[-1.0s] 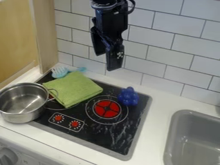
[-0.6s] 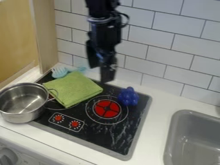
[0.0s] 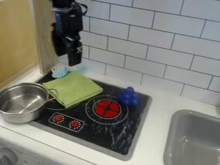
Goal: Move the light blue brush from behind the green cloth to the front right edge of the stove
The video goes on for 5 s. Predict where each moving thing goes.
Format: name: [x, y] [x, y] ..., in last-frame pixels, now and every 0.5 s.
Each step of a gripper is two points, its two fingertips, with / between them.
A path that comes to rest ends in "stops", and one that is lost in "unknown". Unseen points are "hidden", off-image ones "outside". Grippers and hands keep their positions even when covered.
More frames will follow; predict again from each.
light blue brush: [67, 72] [67, 72] [67, 72] [67, 71] [67, 72] [67, 72] [70, 68] [73, 63] [84, 70] [107, 96] [129, 121]
black robot gripper: [61, 55]/[75, 64] [54, 60]/[67, 68] [55, 65]/[67, 73] [55, 68]/[67, 75] [56, 70]/[66, 77] [58, 72]/[65, 79] [59, 69]/[66, 76] [61, 66]/[68, 72] [71, 74]/[77, 81] [93, 100]/[98, 108] [115, 125]/[119, 136]

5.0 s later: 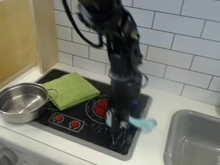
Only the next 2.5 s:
light blue brush: [129, 121] [135, 126] stops
black robot gripper: [115, 125]/[119, 136] [122, 130]/[126, 140] [120, 127]/[124, 145] [117, 114]/[122, 134] [114, 101]/[120, 124] [112, 90]/[118, 115]

